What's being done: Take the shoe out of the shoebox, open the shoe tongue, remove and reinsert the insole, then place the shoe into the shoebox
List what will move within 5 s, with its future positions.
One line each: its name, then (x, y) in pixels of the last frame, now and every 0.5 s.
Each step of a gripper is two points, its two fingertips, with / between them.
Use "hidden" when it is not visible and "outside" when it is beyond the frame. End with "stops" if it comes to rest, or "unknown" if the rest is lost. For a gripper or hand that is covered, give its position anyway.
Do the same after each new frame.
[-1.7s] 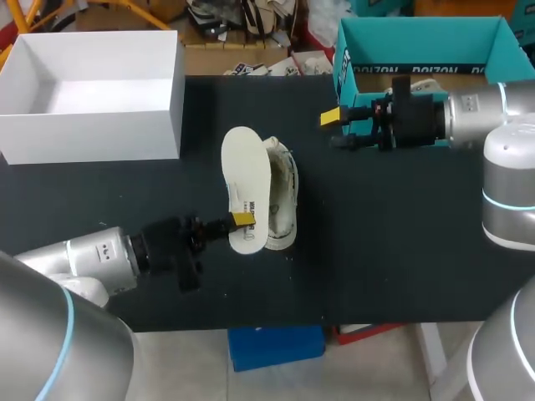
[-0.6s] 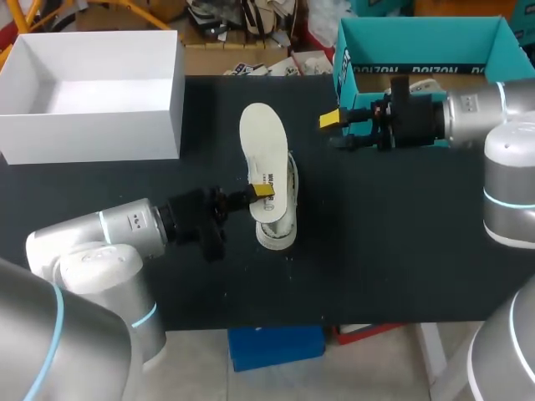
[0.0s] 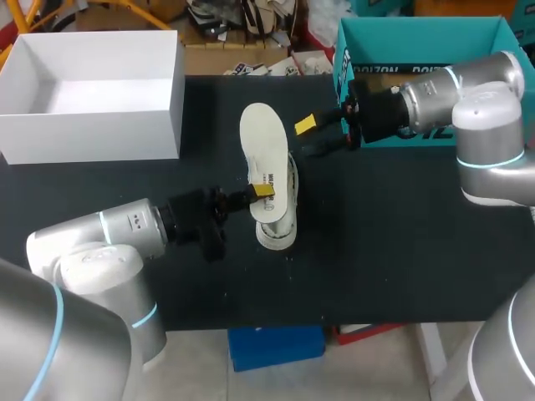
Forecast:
robot's left gripper: (273, 191)/(272, 193) (273, 191)/(272, 193) (273, 191)/(272, 193) (273, 191)/(272, 193) (259, 176)/(249, 185) (243, 162)/(215, 166) (242, 165)/(208, 162) (258, 144)/(220, 162) (271, 155)/(227, 171) (283, 162)/(234, 174) (289, 168)/(240, 180)
robot's right gripper: (295, 131)/(300, 152) (276, 133)/(282, 155) (268, 137)/(276, 159) (266, 147)/(268, 154) stops

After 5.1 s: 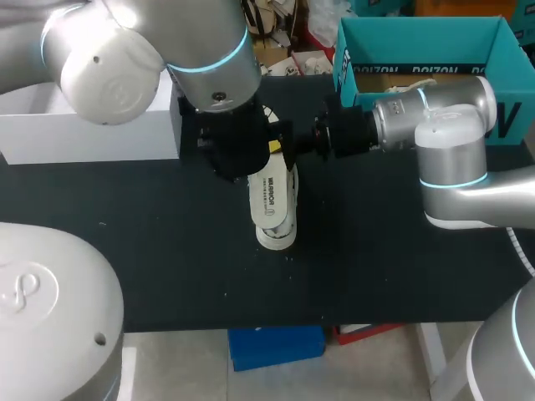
robot's left gripper: (289, 168)/(240, 179) (284, 146)/(236, 156) (282, 113)/(237, 125) (283, 87)/(240, 99) (286, 92)/(243, 104) (284, 122)/(238, 134) (282, 155)/(235, 165) (288, 164)/(240, 177) (272, 147)/(231, 171) (254, 148)/(224, 179) (227, 155)/(209, 190)

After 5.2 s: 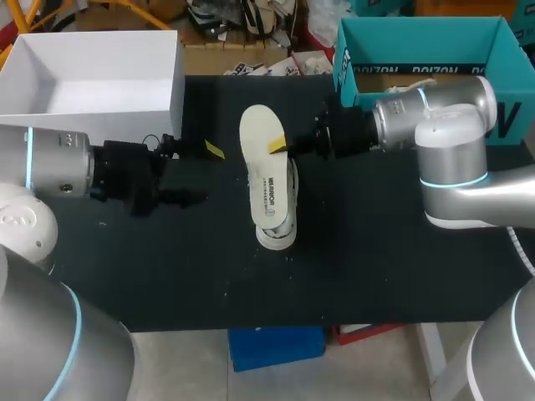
white insole: (265, 165) (265, 165) (265, 165) (265, 165) (265, 166) (266, 166) (262, 173) (238, 208) (211, 242) (194, 260) (207, 255)
robot's left gripper: (223, 158)/(210, 193) (214, 167)/(208, 198) (216, 168)/(221, 195) (245, 154)/(248, 175) (263, 155)/(264, 166) (268, 158)/(268, 162) (266, 159)/(266, 161) (244, 191)/(244, 193) (214, 234)/(213, 236) (195, 252)/(194, 254) (218, 243)/(217, 245)
robot's right gripper: (267, 150)/(267, 151) (267, 150)/(267, 151) (267, 150)/(267, 151) (267, 150)/(267, 151) (267, 150)/(267, 151) (267, 150)/(268, 151) (269, 145)/(271, 151) (288, 134)/(304, 160) (316, 158)/(339, 186) (335, 175)/(361, 204) (340, 176)/(367, 206)

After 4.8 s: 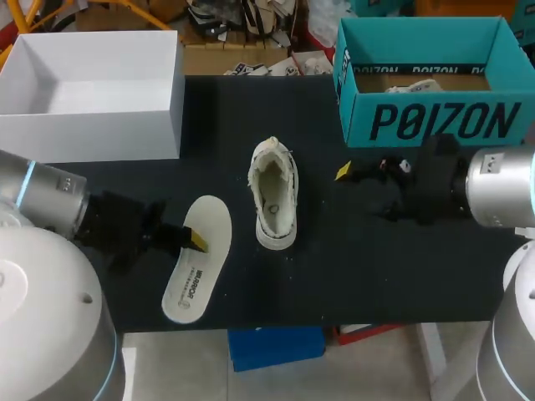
white insole: (199, 259) (220, 250) (241, 241) (262, 231) (272, 221) (274, 215) (275, 213) (274, 214) (275, 212) (276, 210) (277, 207)
robot's left gripper: (206, 248)/(205, 250) (230, 239)/(228, 240) (253, 238)/(251, 239) (268, 227)/(266, 228) (276, 216)/(275, 218) (278, 206)/(277, 207) (278, 200)/(276, 202) (282, 198)/(273, 208) (281, 208)/(272, 216) (280, 217)/(274, 222) (275, 218)/(274, 219)

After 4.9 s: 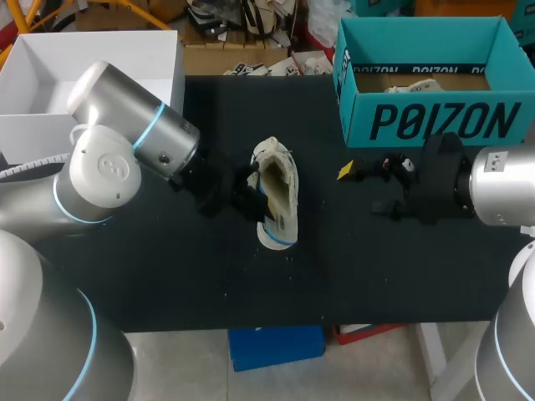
white insole: (277, 207) (277, 204) (278, 201) (278, 199) stops
robot's left gripper: (276, 219)/(274, 220) (276, 213)/(275, 214) (275, 208)/(274, 210) (275, 204)/(274, 205) (276, 202)/(275, 203) (287, 200)/(270, 217) (279, 211)/(277, 213) (278, 209)/(276, 210) (280, 208)/(277, 210) (285, 200)/(266, 215) (263, 206)/(262, 207)

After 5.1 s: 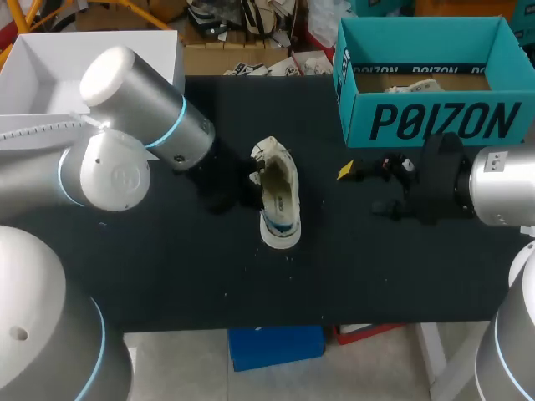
robot's left gripper: (264, 207)/(264, 207) (273, 214)/(273, 214) (280, 220)/(280, 220) (289, 217)/(289, 217) (273, 181)/(273, 181) (256, 147)/(256, 147) (280, 147)/(280, 147) (278, 170)/(278, 170) (273, 174)/(273, 174) (247, 155)/(236, 172) (238, 145)/(215, 181)

